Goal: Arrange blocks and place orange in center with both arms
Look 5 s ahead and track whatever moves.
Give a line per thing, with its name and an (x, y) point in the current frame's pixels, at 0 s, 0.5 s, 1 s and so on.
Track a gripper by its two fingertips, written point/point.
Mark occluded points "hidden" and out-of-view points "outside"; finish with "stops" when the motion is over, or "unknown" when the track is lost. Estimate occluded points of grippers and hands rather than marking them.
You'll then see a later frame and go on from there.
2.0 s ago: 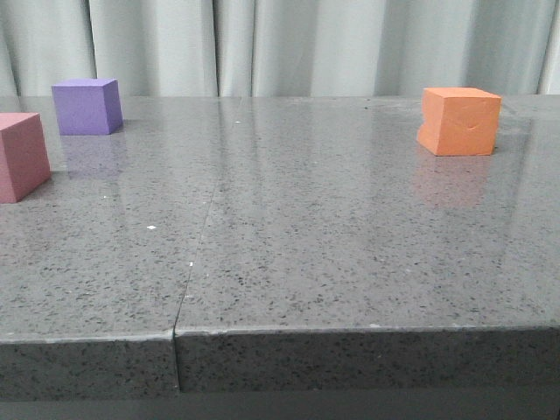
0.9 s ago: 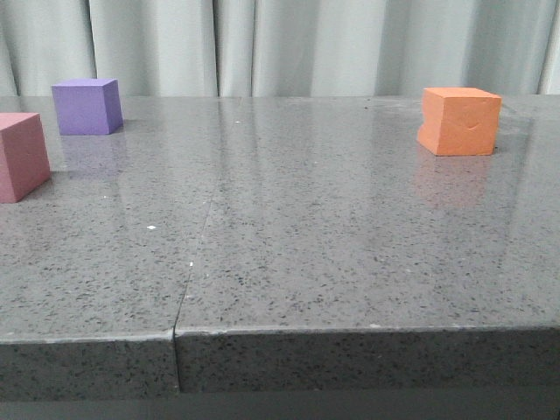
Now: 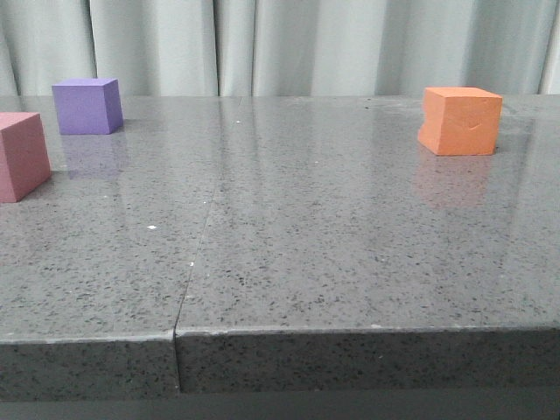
orange block: (460, 121) (460, 121) (460, 121) (460, 121) (460, 121) (460, 121) (464, 120) (421, 105) (353, 93) (303, 119) (300, 119)
robot's right gripper: outside outside outside (466, 31)/(534, 42) (444, 85)/(504, 90) (432, 124)/(488, 128) (437, 123)/(480, 126) (415, 99)/(459, 105) (323, 87)/(370, 96) (278, 118)/(324, 129) (274, 115)/(323, 127)

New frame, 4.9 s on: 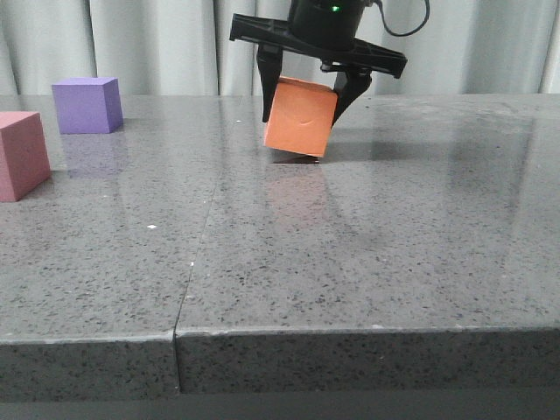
orange block: (300, 116) (297, 128) stops
robot's right gripper: (276, 116)/(321, 127) (265, 114)/(325, 130) (276, 77)/(341, 93) (310, 18)/(326, 23) outside outside outside outside outside outside outside

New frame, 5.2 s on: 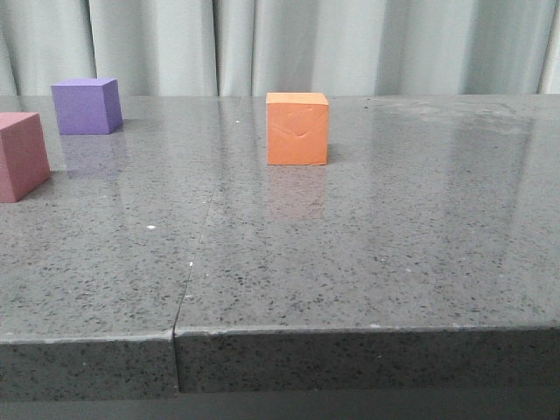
orange block: (297, 128) (297, 128) (297, 128) (297, 128) (297, 128) (297, 128) (297, 128) (297, 127) (253, 74) (187, 71) (120, 84)
robot's left gripper: outside outside outside outside outside/(252, 10) (282, 42)/(300, 67) (289, 82)/(309, 106) (292, 86)/(305, 102) (252, 40)/(278, 46) (140, 14)/(177, 14) (61, 38)/(105, 41)

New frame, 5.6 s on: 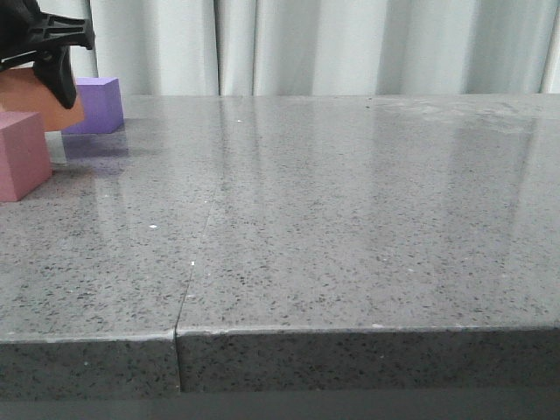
orange block: (39, 99) (43, 111) (47, 123) stops
robot's left gripper: (6, 63)/(53, 62) (15, 80)/(60, 78) (7, 82)/(69, 80) outside/(54, 18) outside outside outside outside outside outside outside

